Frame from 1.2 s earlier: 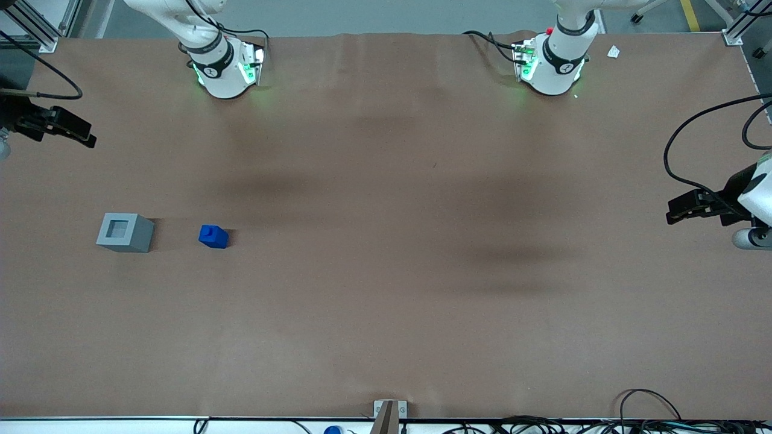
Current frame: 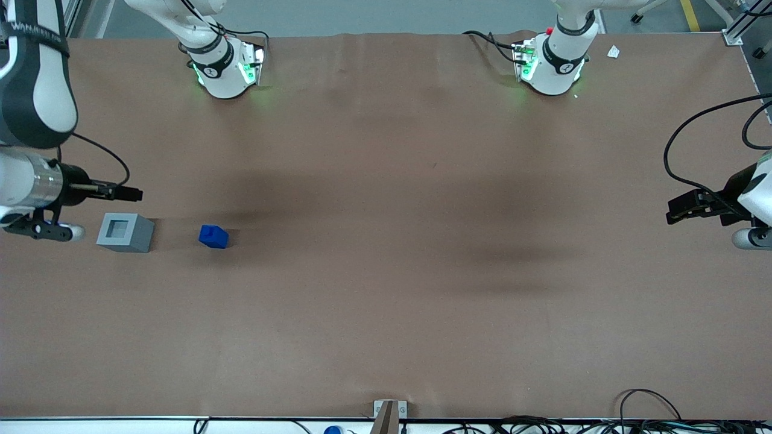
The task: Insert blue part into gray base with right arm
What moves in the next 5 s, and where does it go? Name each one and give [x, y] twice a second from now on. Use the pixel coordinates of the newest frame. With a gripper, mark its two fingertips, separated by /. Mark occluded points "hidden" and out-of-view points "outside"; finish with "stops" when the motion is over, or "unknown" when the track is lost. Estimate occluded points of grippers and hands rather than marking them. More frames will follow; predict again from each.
blue part: [214, 236] [214, 236] [214, 236] [214, 237] [215, 237] [214, 239] [211, 240] [164, 233] [117, 225] stops
left gripper: [141, 198]/[142, 192] [189, 231]/[191, 225] [221, 242]/[221, 236] [226, 240]/[226, 234] [225, 239]/[225, 233] [222, 239]/[223, 234] [217, 240]/[218, 235] [170, 233]/[171, 228] [121, 224]/[121, 220] stops

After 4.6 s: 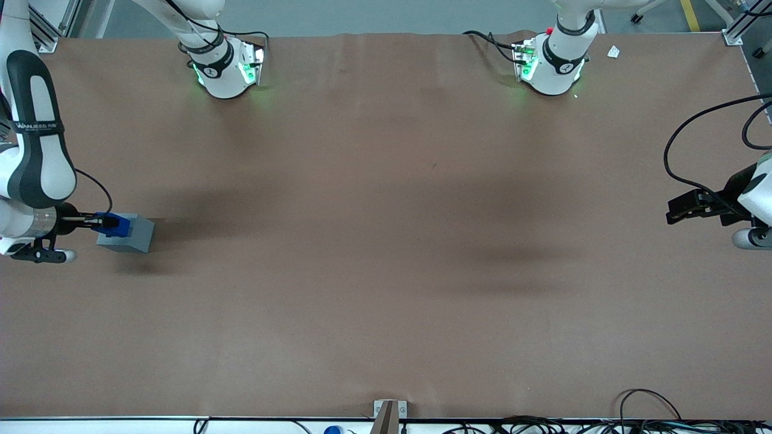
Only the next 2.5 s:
left gripper: [118, 225]/[118, 221] [118, 226]/[118, 221] [117, 226]/[117, 221] [114, 225]/[114, 220] [103, 221]/[103, 215] [93, 216]/[93, 211]

